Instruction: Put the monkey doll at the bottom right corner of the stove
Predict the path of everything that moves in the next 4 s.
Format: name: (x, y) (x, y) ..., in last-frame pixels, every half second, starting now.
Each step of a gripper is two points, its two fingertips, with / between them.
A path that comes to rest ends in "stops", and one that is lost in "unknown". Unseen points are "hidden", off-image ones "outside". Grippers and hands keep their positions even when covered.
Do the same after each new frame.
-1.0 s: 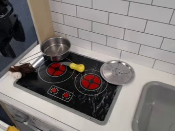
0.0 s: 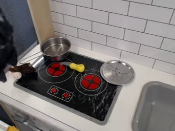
brown monkey doll: (22, 70) (22, 70) (24, 67) (21, 70) (22, 72) (42, 77) (71, 89) (96, 106) (94, 107)
black robot gripper: (4, 81)/(14, 65) (12, 82)/(22, 67) (15, 77)/(25, 65) (15, 76)/(22, 68) (18, 77)/(22, 71) (37, 81)/(42, 76) (65, 92)/(70, 87) (87, 109)/(92, 103) (85, 115)/(91, 108)

